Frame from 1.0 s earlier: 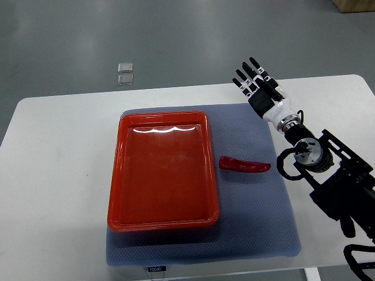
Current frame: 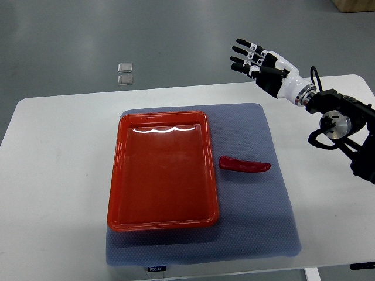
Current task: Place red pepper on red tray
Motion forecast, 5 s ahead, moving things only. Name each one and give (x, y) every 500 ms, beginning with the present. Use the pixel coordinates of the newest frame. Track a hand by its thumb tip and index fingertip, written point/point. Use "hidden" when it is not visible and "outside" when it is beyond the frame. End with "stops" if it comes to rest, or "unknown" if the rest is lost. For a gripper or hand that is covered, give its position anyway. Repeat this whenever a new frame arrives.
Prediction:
red pepper: (244, 165) (244, 165) (244, 165) (244, 165) (244, 167) (248, 153) (237, 126) (194, 131) (162, 151) (154, 160) (161, 162)
black and white robot hand: (249, 72)/(237, 40) (257, 152)/(234, 122) (242, 173)/(223, 141) (248, 176)/(230, 147) (244, 176)/(229, 156) (247, 161)/(235, 148) (237, 134)/(226, 121) (195, 139)/(184, 127) (162, 160)/(151, 147) (154, 168)/(142, 152) (172, 138)/(161, 112)

